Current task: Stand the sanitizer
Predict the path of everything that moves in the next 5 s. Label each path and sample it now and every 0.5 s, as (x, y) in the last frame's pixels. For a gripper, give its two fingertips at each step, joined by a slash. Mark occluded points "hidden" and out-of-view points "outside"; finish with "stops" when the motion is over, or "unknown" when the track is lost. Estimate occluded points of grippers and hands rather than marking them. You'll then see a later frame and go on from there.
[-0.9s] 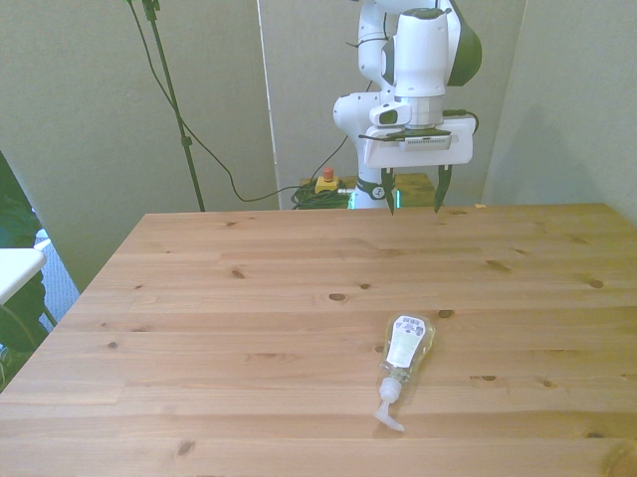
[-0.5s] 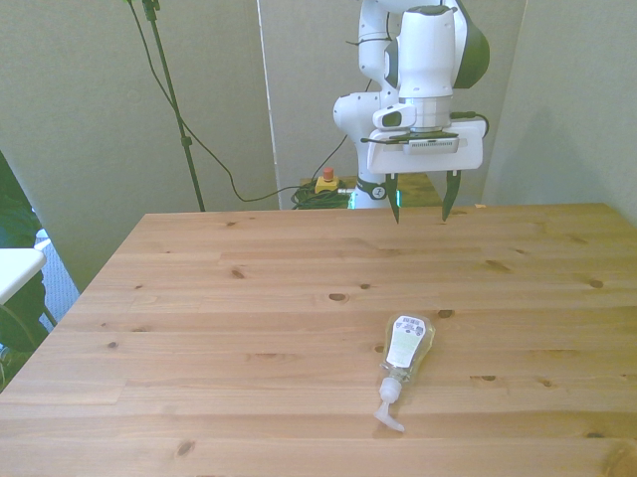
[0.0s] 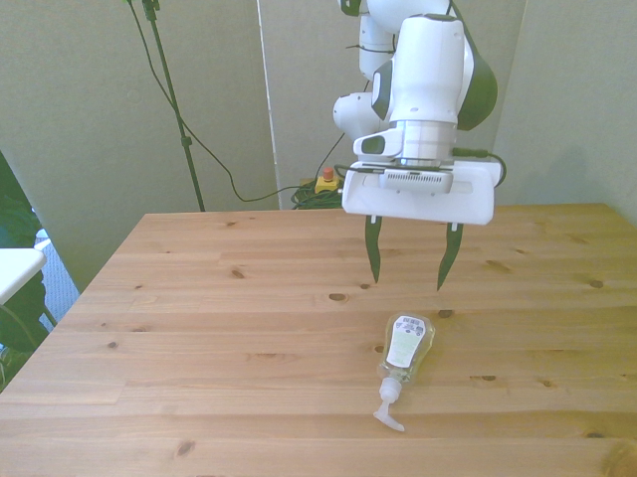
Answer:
clear sanitizer pump bottle: (403, 362) (403, 362) (403, 362) (403, 362) (403, 362) (411, 352) (423, 336) (435, 320) (446, 315) stops
white gripper with dark fingers: (376, 283)/(438, 290) (362, 353)/(427, 369) (357, 405)/(423, 427) (360, 407)/(412, 424) (368, 409)/(400, 419) (385, 385)/(406, 391) (404, 342)/(425, 347) (423, 299)/(443, 303) (439, 288)/(458, 292) (441, 286)/(462, 290) (439, 282)/(471, 288)

